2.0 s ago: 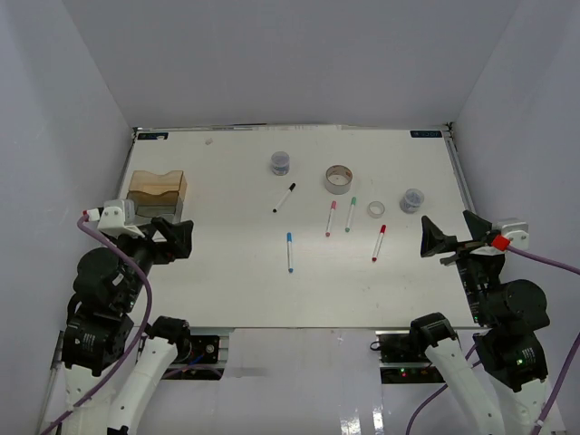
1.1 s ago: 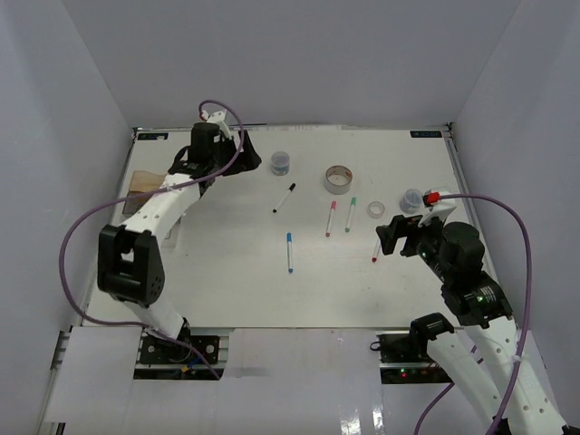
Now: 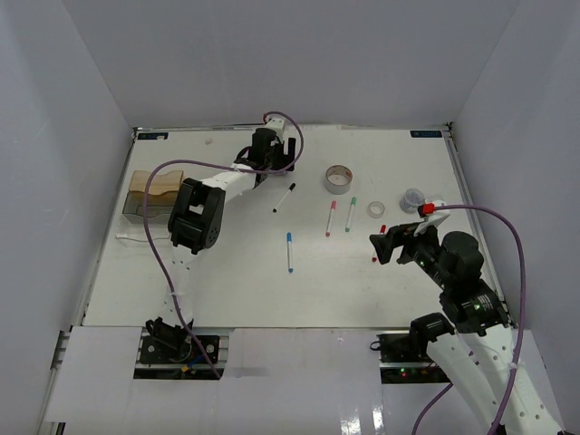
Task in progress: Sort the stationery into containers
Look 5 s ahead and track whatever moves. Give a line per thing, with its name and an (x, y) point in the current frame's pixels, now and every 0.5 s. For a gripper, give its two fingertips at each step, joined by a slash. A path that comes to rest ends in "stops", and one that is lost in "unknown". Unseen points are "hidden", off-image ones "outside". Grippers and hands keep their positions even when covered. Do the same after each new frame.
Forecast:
clear jar of paper clips: (280, 163) (280, 165) hidden hidden (151, 182) (150, 184) (150, 187) (150, 187) (150, 187) hidden hidden
robot's left gripper: (270, 156)/(293, 159) (272, 155)/(289, 158) (216, 149)/(235, 146) (143, 169)/(160, 159) (137, 178)/(153, 167) (132, 178)/(148, 167) (134, 185)/(152, 171) (136, 182)/(157, 165) (181, 160)/(207, 151) (198, 200)/(225, 198) (196, 201)/(223, 198)
robot's right gripper: (370, 235)/(398, 225) (370, 237)/(398, 226) (369, 239)/(395, 227) (367, 243)/(393, 229) (368, 244)/(395, 230) (368, 244)/(394, 230) (367, 246)/(393, 231) (370, 237)/(398, 228) (380, 204)/(411, 208) (402, 194)/(429, 202) (403, 193)/(431, 202)

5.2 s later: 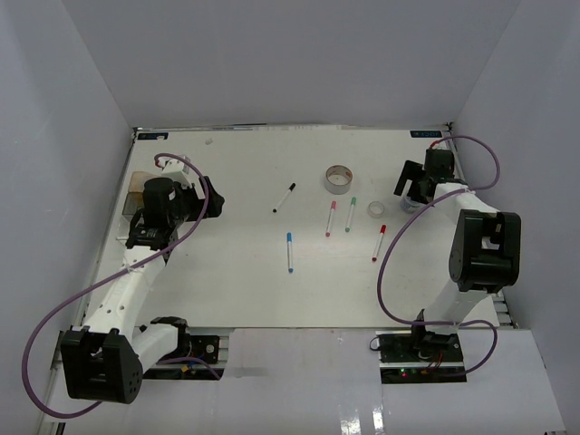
clear jar of paper clips: (411, 201) (408, 198) (401, 190) hidden hidden (265, 233) (265, 233) (265, 233) (265, 233) hidden (172, 169)
robot's left gripper: (196, 201)/(223, 198) (196, 201)/(223, 198) (196, 201)/(223, 198) (194, 201)/(221, 198) (194, 201)/(221, 198) (210, 209)/(236, 207) (247, 220)/(272, 222) (251, 226)/(278, 227) (257, 231)/(276, 232) (247, 211)/(267, 211) (166, 172)/(184, 164)
robot's right gripper: (400, 192)/(428, 200) (404, 196)/(423, 202) (366, 184)/(386, 182) (272, 215)/(287, 203) (258, 237)/(273, 220) (274, 237)/(294, 217) (335, 235)/(364, 221) (347, 241)/(375, 229) (348, 246)/(377, 233) stops

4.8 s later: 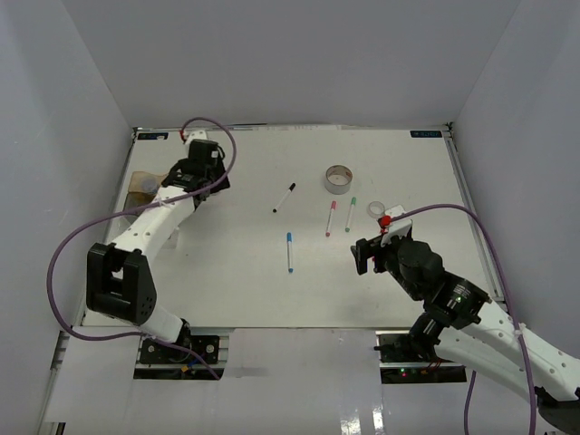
clear jar of paper clips: hidden (172, 170) (170, 180) (170, 184) (170, 184) (170, 184) (170, 184) (170, 184) hidden (170, 184) (170, 184)
black-capped marker: (285, 198) (285, 198) (285, 198) (285, 198) (285, 198) (285, 198) (286, 198) (260, 198) (199, 196) (157, 203) (155, 202)
robot's left gripper: (202, 186)/(222, 181) (159, 170)/(176, 161) (158, 181)/(175, 172) (156, 178)/(180, 164) (238, 181)/(266, 180) (272, 187)/(295, 193) (284, 196)/(297, 200) (285, 198)/(286, 198) (201, 182)/(202, 181) (151, 201)/(152, 200) (150, 201)/(150, 200)

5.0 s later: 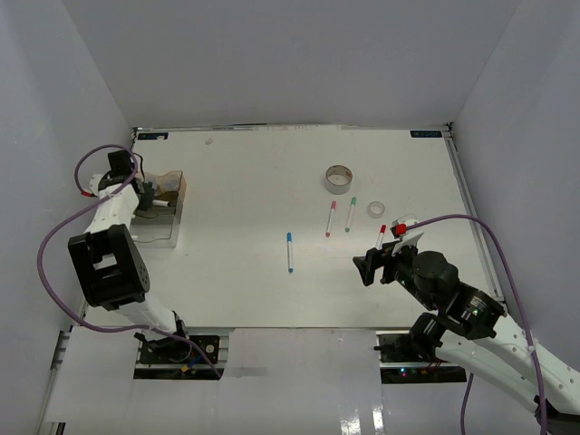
black-capped marker: (155, 202) (157, 214) (157, 215) (157, 215) (157, 215) (157, 215) (157, 215) hidden (157, 215) stops
blue-capped marker: (290, 253) (290, 253) (290, 253) (290, 253) (290, 253) (286, 252) (271, 242) (202, 205) (156, 204) (154, 204) (158, 208)
robot's left gripper: (150, 202)/(150, 201) (150, 211)/(152, 200) (153, 198)/(164, 177) (251, 209)/(275, 203) (276, 250)/(293, 249) (282, 250)/(291, 250) (278, 247)/(281, 246) (193, 199)/(194, 197) (150, 205)/(151, 202) (148, 205)/(150, 194) (153, 199)/(160, 173)

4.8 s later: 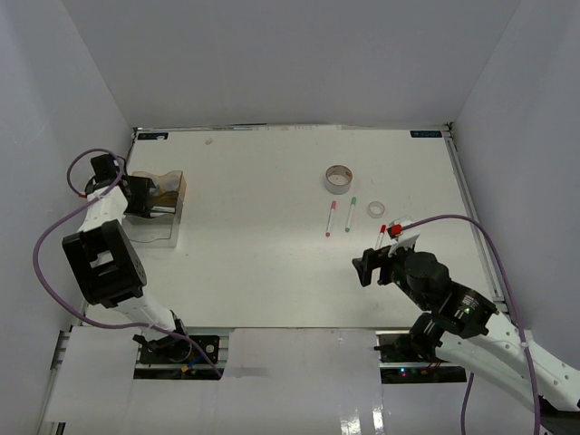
red-capped marker: (379, 243) (379, 243) (379, 243) (379, 243) hidden (353, 242) (322, 238) (305, 238) (301, 234) (289, 231) (209, 206)
robot's left gripper: (151, 205)/(154, 187) (186, 188)/(206, 173) (219, 217)/(241, 219) (221, 217)/(242, 220) (228, 221)/(248, 223) (242, 230)/(262, 230) (273, 231)/(293, 227) (286, 228)/(301, 222) (298, 228)/(302, 226) (293, 227)/(296, 226) (204, 194)/(206, 192)
robot's right gripper: (353, 260)/(381, 248) (364, 247)/(397, 246) (367, 242)/(394, 245) (369, 248)/(386, 251) (376, 249)/(384, 251) (372, 254)/(375, 254) (322, 251)/(324, 249) (308, 247)/(310, 245) (304, 243)/(306, 242) (297, 247)/(319, 234) (314, 248)/(338, 236)

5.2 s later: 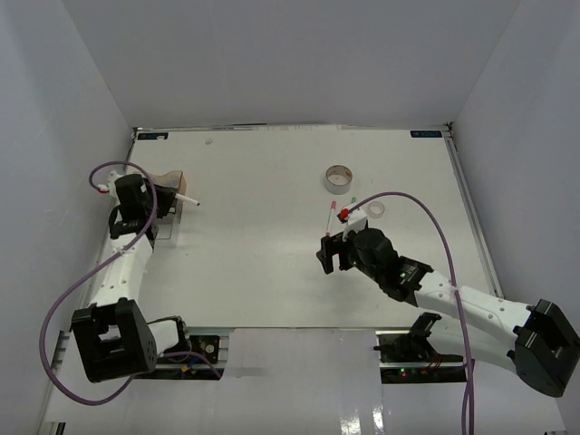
red-capped marker: (179, 197) (158, 200) (157, 202) (159, 210) hidden hidden hidden hidden (159, 210) stops
green-capped marker: (351, 214) (351, 214) (351, 214) (351, 214) (351, 214) (351, 214) (351, 214) (352, 219) (339, 226) (307, 232) (303, 230)
robot's left gripper: (174, 192)/(175, 190) (151, 197)/(152, 195) (144, 200)/(145, 192) (145, 207)/(149, 184) (192, 202)/(215, 193) (199, 220)/(224, 216) (200, 219)/(225, 216) (214, 219)/(236, 217) (243, 219)/(262, 216) (283, 226)/(304, 220) (295, 224)/(308, 219)
robot's right gripper: (318, 252)/(342, 240) (324, 254)/(348, 242) (325, 255)/(349, 243) (333, 250)/(359, 241) (346, 226)/(376, 226) (342, 215)/(364, 216) (345, 217)/(359, 218) (357, 223)/(361, 224) (336, 232)/(339, 231) (306, 238)/(309, 237) (303, 234)/(306, 233)

